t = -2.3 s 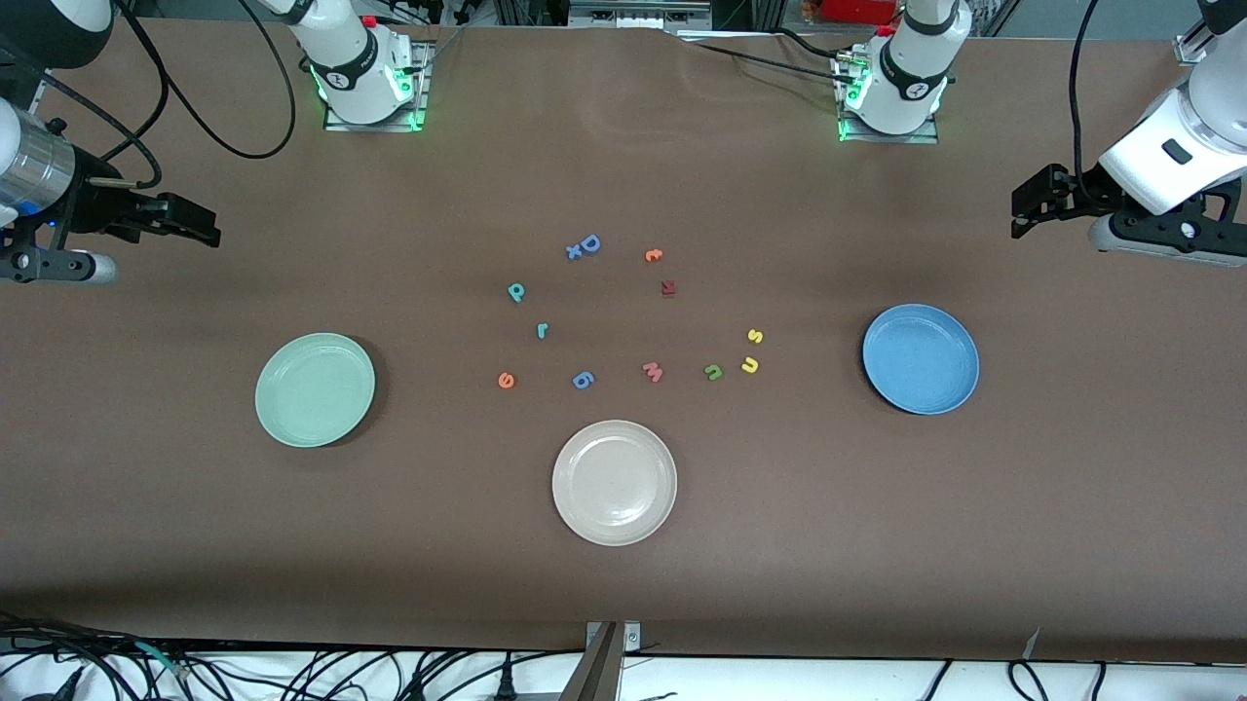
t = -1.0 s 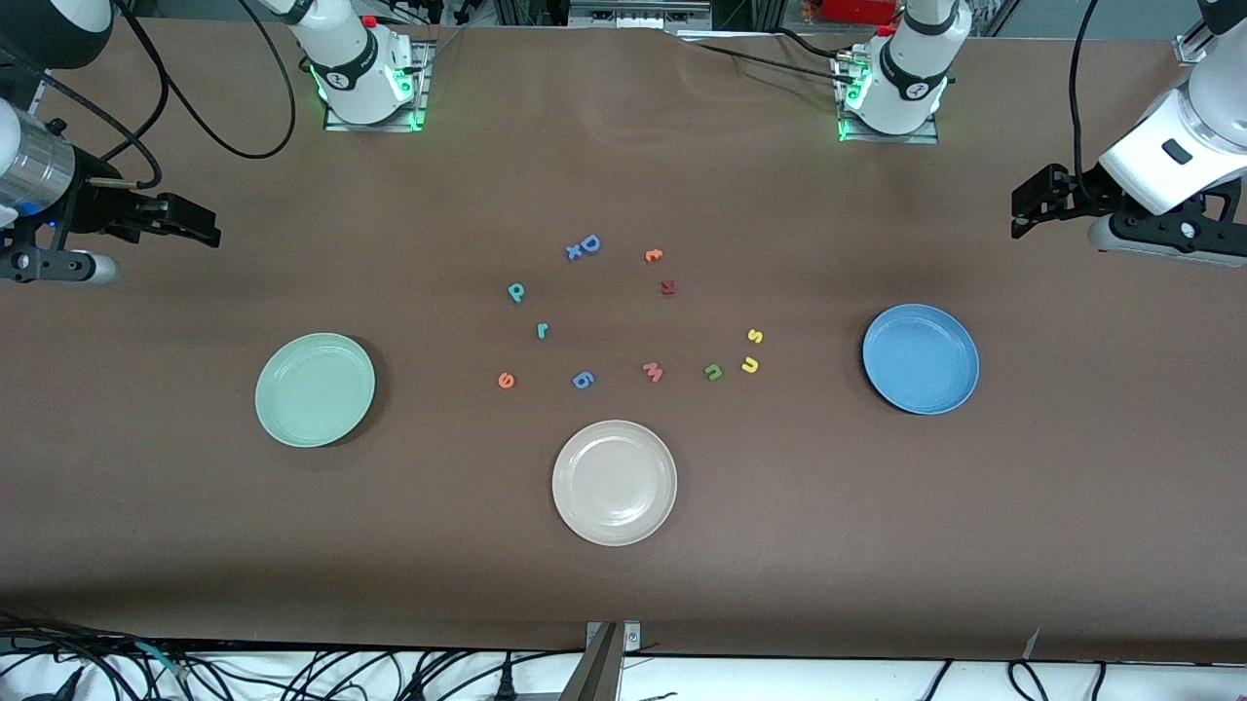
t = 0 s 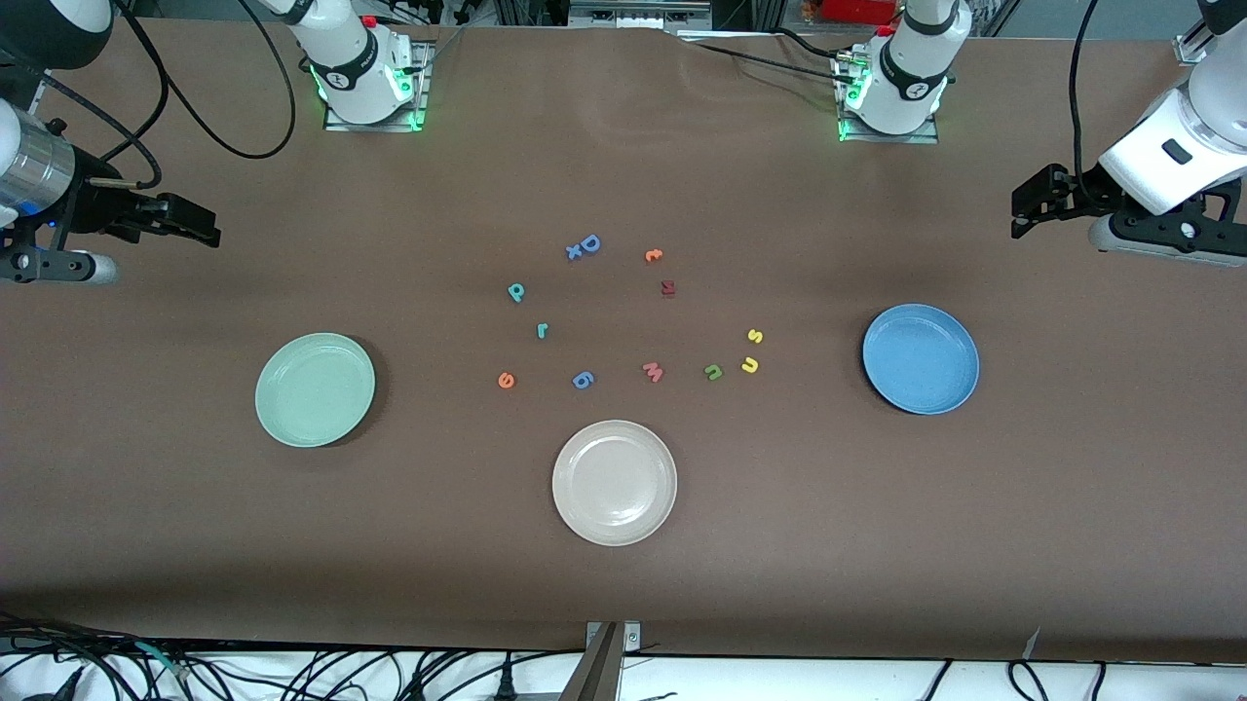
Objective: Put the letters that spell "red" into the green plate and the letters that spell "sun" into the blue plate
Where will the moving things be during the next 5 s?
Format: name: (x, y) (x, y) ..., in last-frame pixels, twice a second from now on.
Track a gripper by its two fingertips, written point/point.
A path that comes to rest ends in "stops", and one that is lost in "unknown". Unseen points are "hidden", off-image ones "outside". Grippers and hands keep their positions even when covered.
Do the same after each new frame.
robot's left gripper: (1016, 231)/(1095, 243) (1016, 231)/(1095, 243) (1019, 232)/(1098, 244) (1018, 234)/(1096, 246) (976, 253)/(1049, 268) (899, 292)/(963, 310) (804, 325)/(863, 338) (757, 335)/(811, 343) (739, 337)/(789, 340) (728, 335)/(776, 339) (729, 334)/(772, 337)
robot's right gripper: (142, 237)/(214, 240) (142, 237)/(214, 240) (142, 237)/(214, 241) (150, 241)/(221, 244) (172, 258)/(242, 261) (281, 310)/(345, 319) (367, 344)/(424, 361) (422, 360)/(471, 382) (462, 360)/(504, 386) (473, 362)/(513, 388) (478, 366)/(517, 393)

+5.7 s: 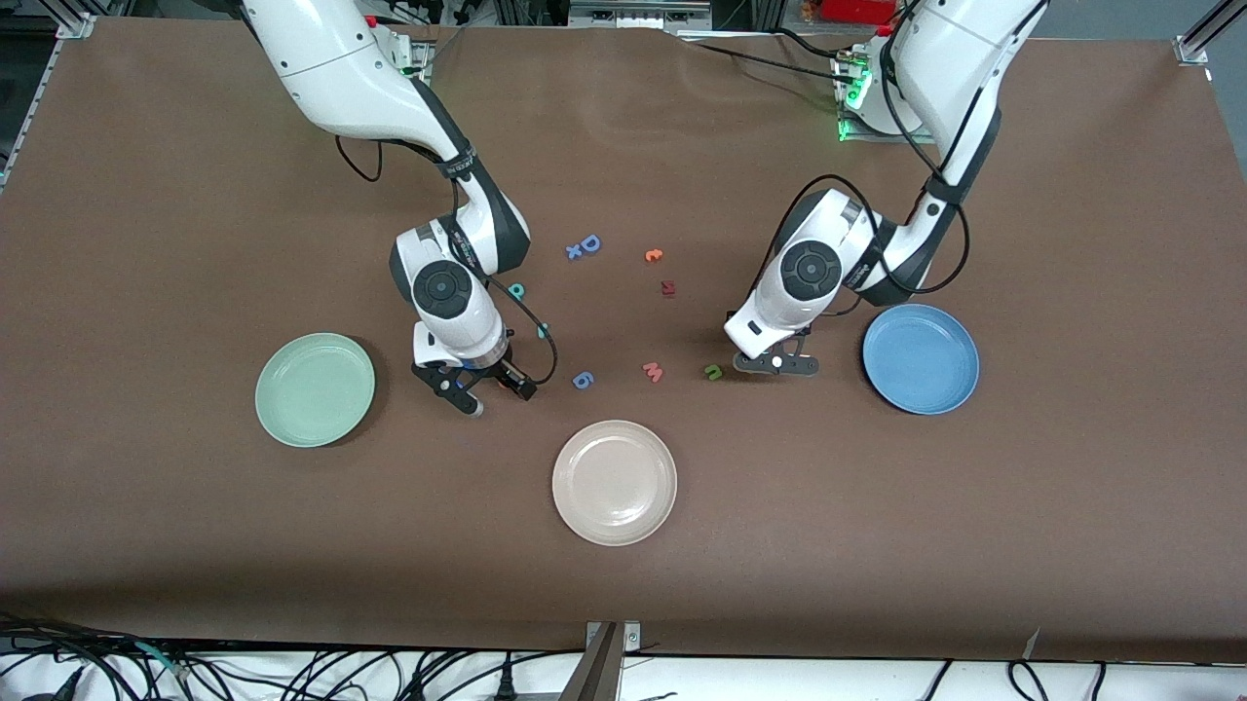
robot's left gripper: (751, 332)/(765, 334) (819, 336)/(834, 340) (878, 349)/(893, 353) (899, 336)/(913, 340) (895, 329)/(928, 337) (842, 326)/(893, 342) (766, 332)/(818, 348) (742, 352)/(789, 370) (734, 354)/(781, 371) (734, 355)/(770, 369) (747, 365)/(760, 371)
robot's right gripper: (485, 366)/(521, 393) (487, 366)/(517, 388) (495, 374)/(514, 388) (500, 378)/(512, 387) (500, 378)/(511, 386) (493, 373)/(505, 382) (445, 381)/(460, 387) (397, 380)/(413, 384) (348, 376)/(365, 378) (318, 376)/(334, 376) (298, 377)/(314, 377)

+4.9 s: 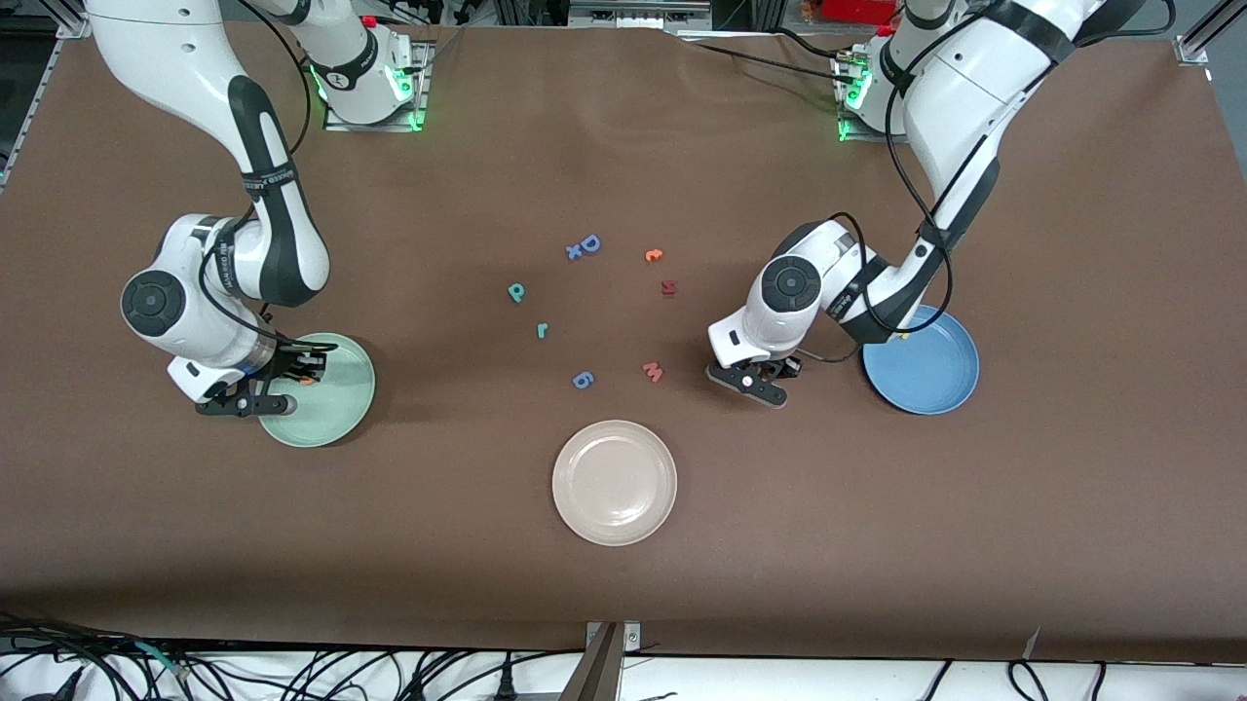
robot's left gripper: (745, 364)/(760, 370) (765, 369)/(779, 375) (845, 373)/(859, 381) (882, 371)/(897, 381) (878, 362)/(915, 384) (812, 348)/(860, 373) (720, 347)/(771, 363) (698, 372)/(745, 385) (698, 369)/(739, 380) (709, 371)/(730, 377) (730, 366)/(748, 371)
robot's right gripper: (300, 377)/(315, 377) (299, 379)/(321, 379) (301, 376)/(352, 379) (380, 360)/(428, 372) (448, 336)/(492, 355) (494, 326)/(535, 349) (509, 317)/(548, 342) (522, 316)/(557, 339) (531, 322)/(554, 337) (539, 327)/(546, 332) (535, 324)/(543, 329)

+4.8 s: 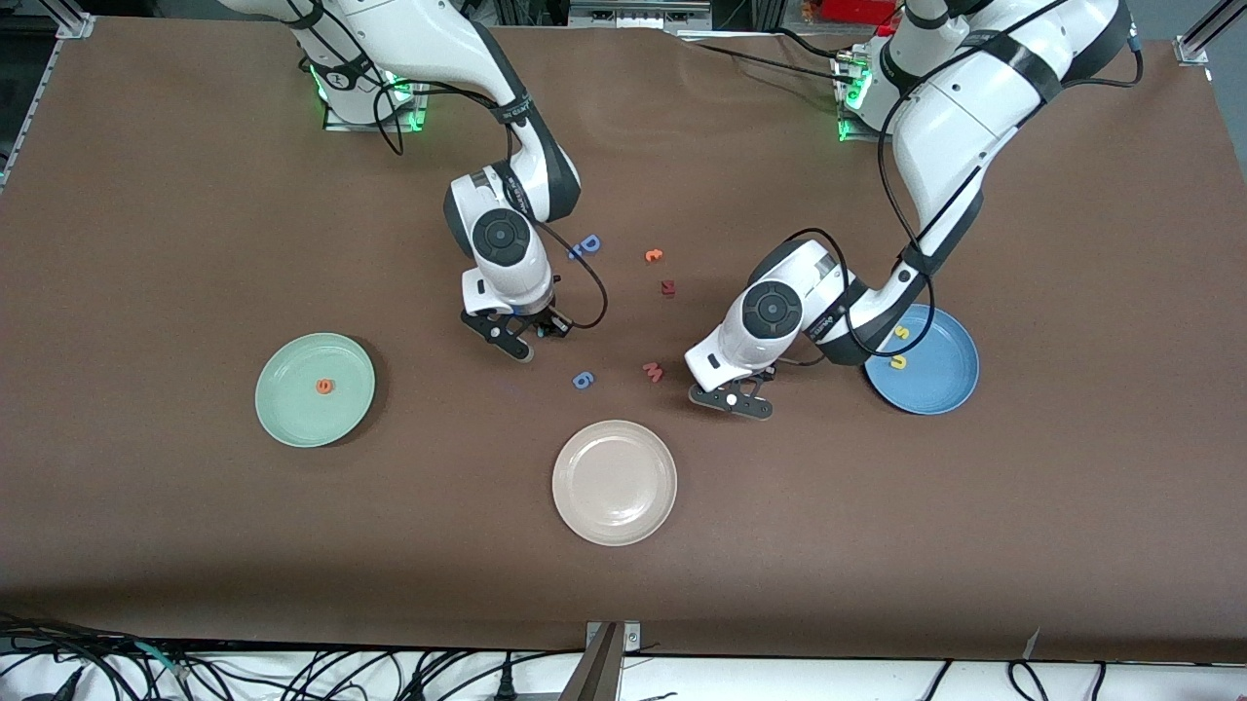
robot's left gripper: (715, 370)/(732, 374) (776, 360)/(796, 366) (884, 373)/(903, 382) (916, 361)/(933, 369) (913, 356)/(955, 376) (899, 342)/(950, 367) (905, 324)/(966, 345) (964, 332)/(1039, 347) (1009, 342)/(1085, 349) (1019, 326)/(1096, 328) (1013, 290)/(1089, 292)
robot's right gripper: (539, 325)/(546, 330) (499, 337)/(508, 341) (402, 356)/(412, 358) (334, 360)/(344, 361) (315, 366)/(325, 366) (308, 365)/(345, 366) (372, 345)/(422, 356) (455, 312)/(501, 331) (484, 296)/(527, 317) (487, 291)/(529, 313) (494, 287)/(534, 310)

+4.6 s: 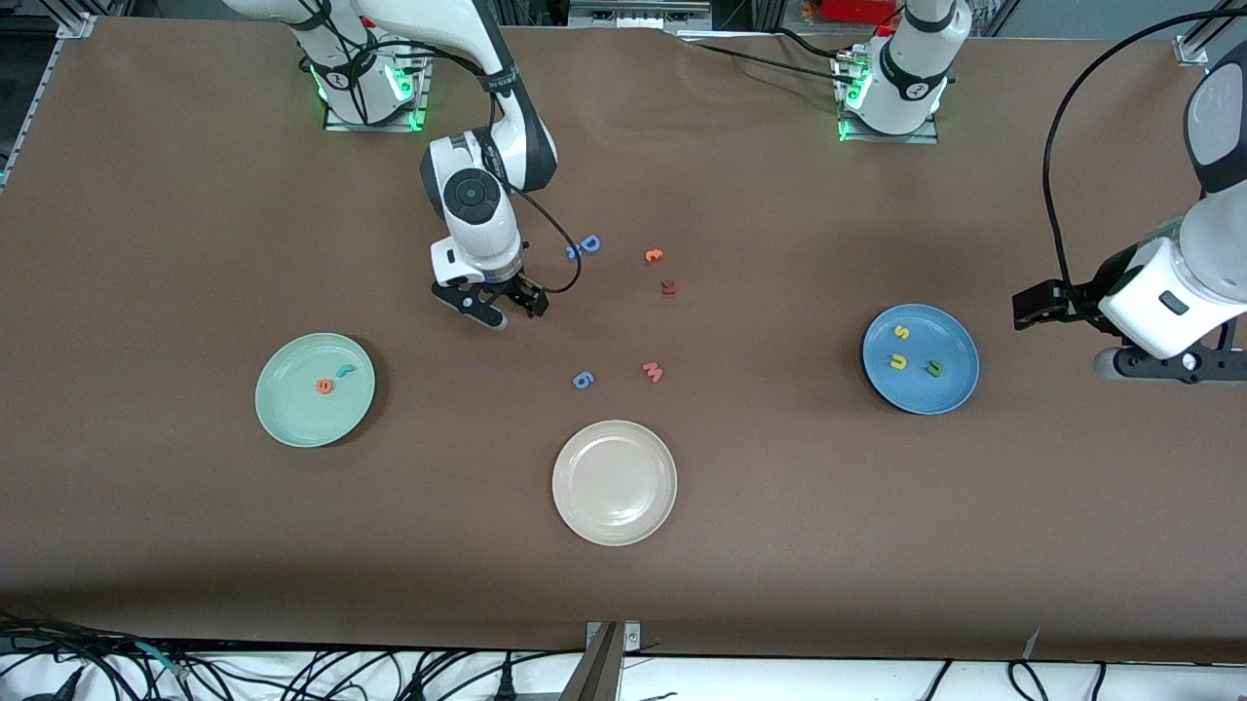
teal letter d: hidden hidden (516, 292) (520, 295) (520, 296) hidden (405, 341) (333, 354) (289, 372) hidden hidden
robot's left gripper: (1018, 321)/(1096, 323) (1011, 282)/(1088, 284) (999, 262)/(1077, 266) (999, 255)/(1078, 260) (1001, 254)/(1079, 258) (1005, 252)/(1084, 256) (1010, 252)/(1088, 256) (1011, 249)/(1090, 252) (1009, 240)/(1088, 243) (1008, 239)/(1086, 243) (1001, 235)/(1078, 249)
robot's right gripper: (489, 291)/(530, 313) (494, 286)/(533, 309) (502, 284)/(535, 305) (514, 290)/(531, 301) (516, 292)/(528, 299) (485, 304)/(498, 310) (397, 332)/(412, 336) (294, 346)/(311, 346) (261, 357)/(302, 357) (288, 360)/(343, 366) (353, 348)/(407, 360)

